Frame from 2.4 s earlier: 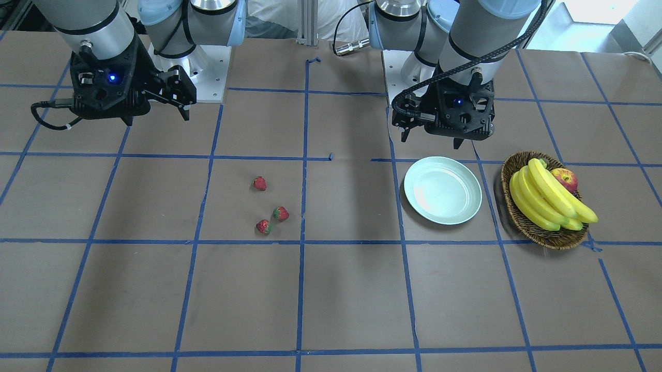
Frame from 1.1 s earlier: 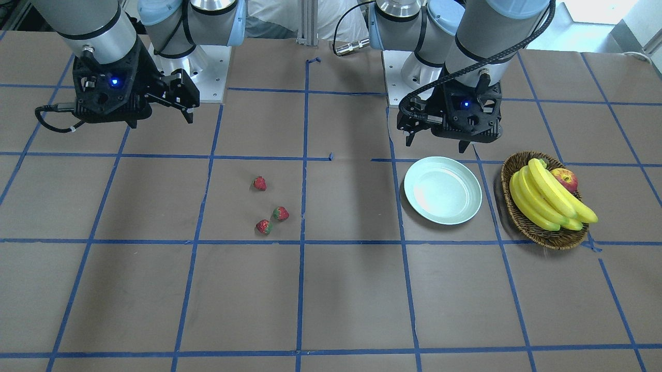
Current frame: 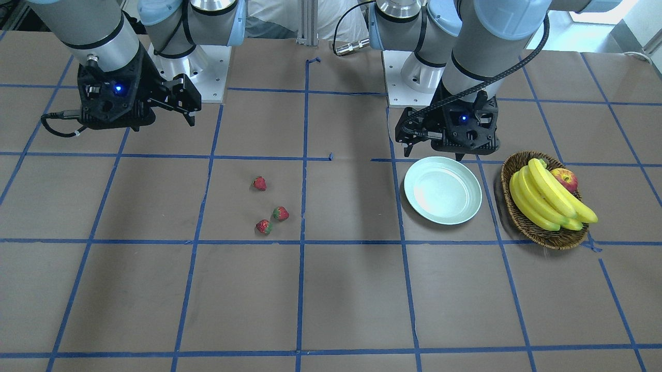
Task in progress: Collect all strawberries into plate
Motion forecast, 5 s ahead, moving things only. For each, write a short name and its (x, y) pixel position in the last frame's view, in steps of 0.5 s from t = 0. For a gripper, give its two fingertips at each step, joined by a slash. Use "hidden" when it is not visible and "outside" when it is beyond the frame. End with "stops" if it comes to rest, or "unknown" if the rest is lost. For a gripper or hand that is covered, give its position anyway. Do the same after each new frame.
robot's left gripper: (454, 158)/(407, 154) (454, 157)/(407, 154) (452, 158)/(406, 157) (452, 168)/(406, 167) (452, 172)/(406, 170) (451, 176)/(405, 175) (447, 177)/(402, 175) (443, 176)/(400, 174) (442, 177)/(399, 175) (443, 177)/(400, 175) (448, 177)/(404, 175)
robot's right gripper: (192, 124)/(141, 128) (193, 128)/(143, 132) (195, 135)/(145, 140) (210, 145)/(163, 151) (242, 159)/(201, 168) (256, 162)/(221, 176) (270, 170)/(239, 185) (272, 173)/(243, 187) (272, 178)/(247, 190) (264, 183)/(253, 188) (256, 190)/(245, 196)

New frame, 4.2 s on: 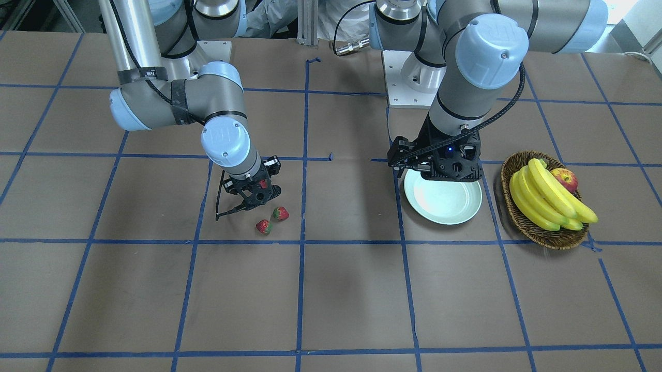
red strawberry: (260, 183) hidden hidden hidden hidden hidden hidden (328, 212) stops
robot's left gripper: (443, 177)/(399, 175) (444, 177)/(400, 175) (456, 177)/(412, 176) (474, 181)/(431, 181) (471, 187)/(429, 186) (464, 189)/(423, 188) (463, 191)/(421, 190) (463, 193)/(421, 192) stops
robot's right gripper: (268, 180)/(251, 189) (261, 184)/(250, 190) (256, 193)/(244, 198) (284, 194)/(271, 200) (315, 203)/(302, 209) (327, 204)/(315, 211) (331, 209)/(320, 215) (335, 206)/(318, 215) (326, 193)/(292, 210) (268, 208)/(231, 225) (255, 218)/(215, 224)

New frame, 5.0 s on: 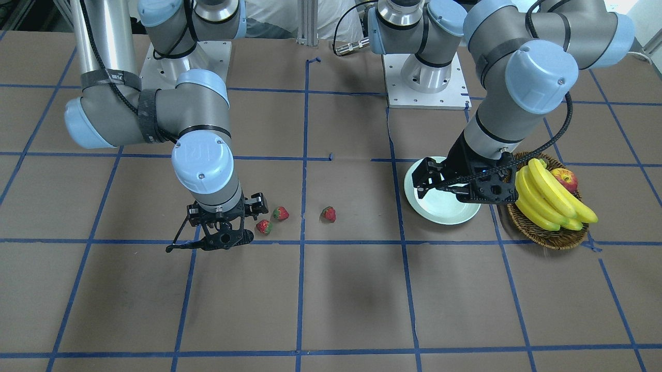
robot's right gripper: (255, 218)/(215, 224) (268, 227)/(230, 223) (276, 230)/(240, 221) (278, 230)/(243, 222) (276, 230)/(246, 223) (269, 230)/(254, 226) (271, 224)/(254, 221) (314, 207)/(298, 206) (346, 205)/(331, 206) (355, 200)/(341, 202) (361, 198)/(338, 201)

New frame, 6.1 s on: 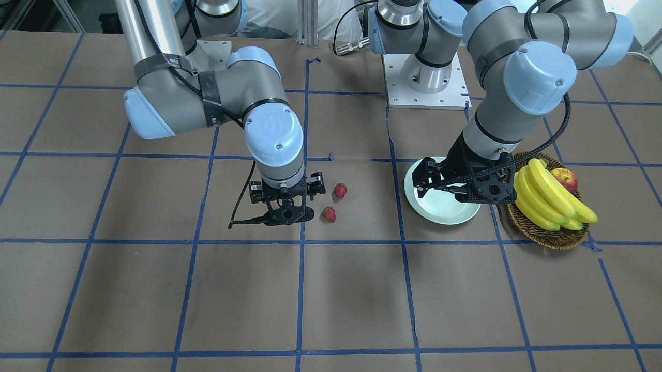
robot's right gripper: (312, 197)/(273, 202) (287, 205)/(250, 216) (289, 205)/(255, 219) (297, 202)/(264, 216) (295, 204)/(268, 217) (288, 210)/(276, 216) (278, 214)/(265, 219) (296, 214)/(282, 219) (336, 217)/(323, 222) (353, 218)/(340, 223) (357, 213)/(345, 218)

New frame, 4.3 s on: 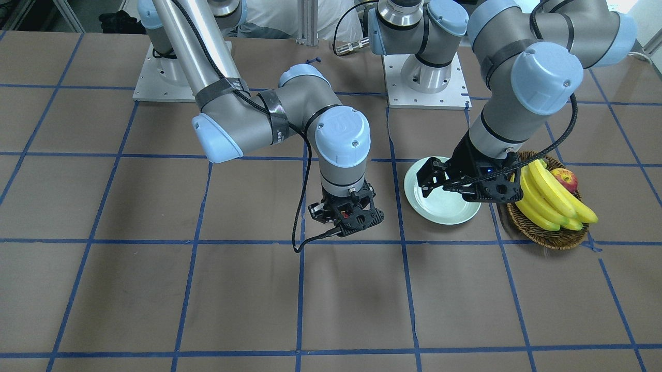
robot's left gripper: (466, 195)/(425, 194) (466, 195)/(425, 195) (466, 196)/(424, 196) (465, 196)/(424, 196) (461, 197)/(421, 196) (437, 197)/(397, 201) (404, 216)/(368, 227) (379, 238)/(348, 253) (364, 241)/(335, 257) (366, 232)/(338, 250) (364, 232)/(342, 246)
robot's right gripper: (349, 217)/(336, 222) (356, 216)/(344, 221) (361, 207)/(338, 216) (358, 191)/(323, 205) (310, 180)/(269, 191) (244, 165)/(196, 173) (210, 162)/(160, 168) (207, 165)/(157, 171) (209, 165)/(159, 173) stops

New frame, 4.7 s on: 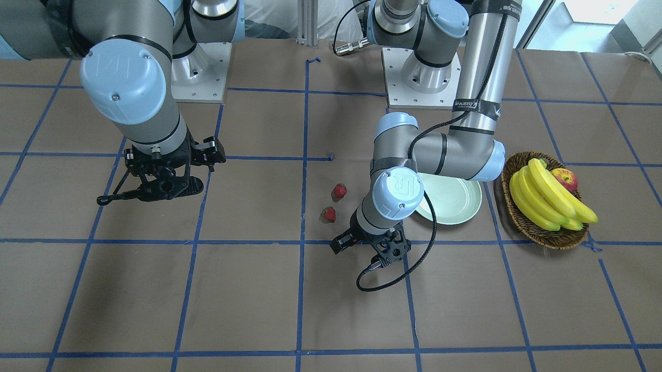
robot's left gripper: (367, 230)/(339, 248) (359, 235)/(347, 242) (382, 218)/(368, 224) (440, 197)/(425, 198) (472, 196)/(457, 196) (476, 201)/(454, 200) (463, 210)/(425, 209) (409, 209)/(373, 214) (366, 213)/(332, 222) (344, 214)/(312, 225) (337, 214)/(309, 224)

